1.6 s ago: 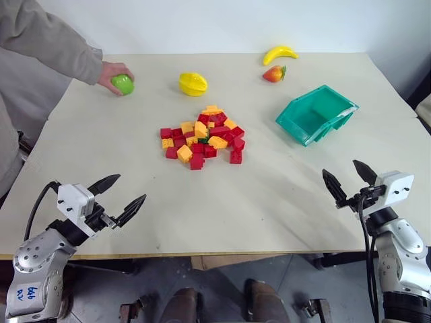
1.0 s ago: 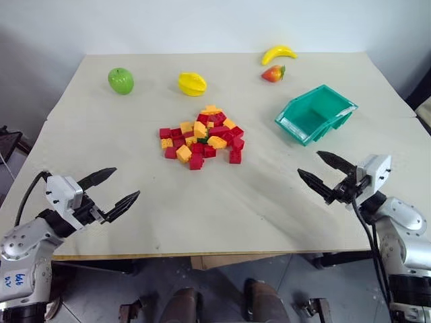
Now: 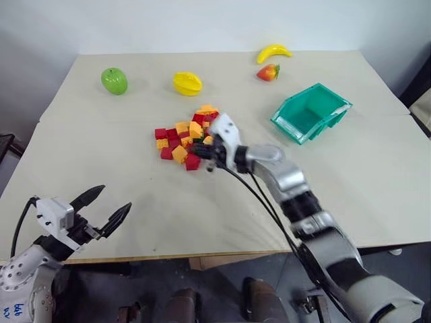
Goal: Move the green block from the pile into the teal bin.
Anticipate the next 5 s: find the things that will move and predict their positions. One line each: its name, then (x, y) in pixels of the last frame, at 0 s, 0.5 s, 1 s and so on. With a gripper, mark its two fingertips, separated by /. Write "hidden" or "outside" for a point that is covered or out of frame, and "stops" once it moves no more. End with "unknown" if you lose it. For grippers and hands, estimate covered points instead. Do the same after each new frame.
green block: (198, 138) (192, 138) (187, 139) (196, 138) (200, 138) hidden hidden (203, 134) stops
curved orange block: (212, 142) (205, 144) (198, 146) (206, 147) (210, 147) (217, 147) stops
orange block: (195, 130) (189, 130) (183, 129) (193, 128) (197, 127) (204, 125) (187, 125) (170, 124) (165, 124) (166, 124) hidden
long red block: (215, 131) (209, 131) (203, 131) (212, 132) (217, 132) (224, 132) stops
green apple: (114, 81) (106, 83) (98, 85) (111, 81) (117, 80) (127, 78) (124, 79) stops
left gripper: (105, 186)/(131, 203) (114, 176)/(141, 192) (124, 166)/(151, 182) (156, 141)/(177, 158) (189, 133)/(199, 144) (219, 129)/(220, 132) (204, 129)/(206, 133) (189, 129)/(193, 134) (163, 131)/(176, 143) (171, 137)/(191, 152) (209, 128)/(227, 137)
right gripper: (191, 150)/(193, 147) (192, 144)/(194, 139) (193, 138)/(195, 132) (237, 164)/(240, 161) (278, 173)/(287, 166) (302, 173)/(323, 154) (300, 172)/(323, 152) (297, 171)/(322, 151) (292, 170)/(317, 149) (287, 168)/(312, 146) (286, 166)/(311, 145)

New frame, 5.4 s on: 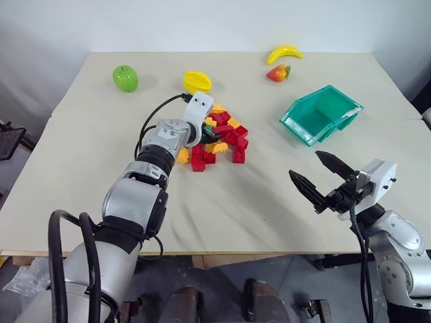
green block: (206, 134) (205, 133) (205, 132) (201, 133) (193, 133) (190, 133) (194, 131) (256, 145) (286, 191) stops
long red block: (223, 132) (222, 132) (220, 132) (217, 136) (210, 134) (207, 133) (213, 133) hidden (216, 133) stops
left gripper: (203, 130)/(221, 137) (201, 131)/(218, 137) (199, 131)/(215, 136) (196, 131)/(207, 137) (185, 130)/(199, 138) (183, 130)/(199, 139) (187, 129)/(197, 137) (251, 137)/(251, 153) (283, 182)/(283, 198) (247, 122)/(249, 157) (173, 170)/(178, 201)
right gripper: (289, 170)/(315, 151) (290, 171)/(317, 152) (288, 170)/(315, 151) (289, 168)/(317, 149) (286, 169)/(312, 152) (284, 170)/(310, 153) (284, 172)/(312, 154) (303, 180)/(333, 162) (341, 208)/(374, 192) (330, 214)/(355, 191) (290, 209)/(299, 182)

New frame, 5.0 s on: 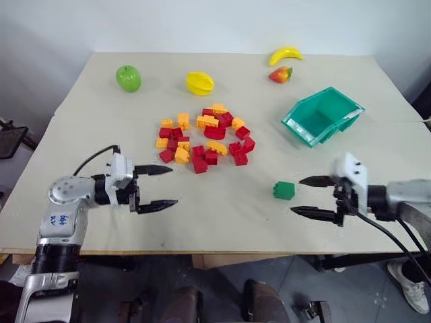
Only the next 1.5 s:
green block: (284, 190) (304, 155) (324, 120) (330, 106)
curved orange block: (217, 147) (213, 148) (209, 148) (207, 148)
orange block: (167, 124) (162, 125) (157, 126) (154, 126)
long red block: (215, 133) (210, 133) (206, 133) (203, 133)
green apple: (128, 79) (122, 79) (116, 80) (112, 81)
left gripper: (173, 170)/(178, 201) (174, 160)/(183, 191) (175, 151)/(188, 180) (175, 145)/(191, 173)
right gripper: (290, 209)/(299, 182) (303, 166)/(313, 148) (317, 124)/(327, 115) (320, 100)/(337, 95)

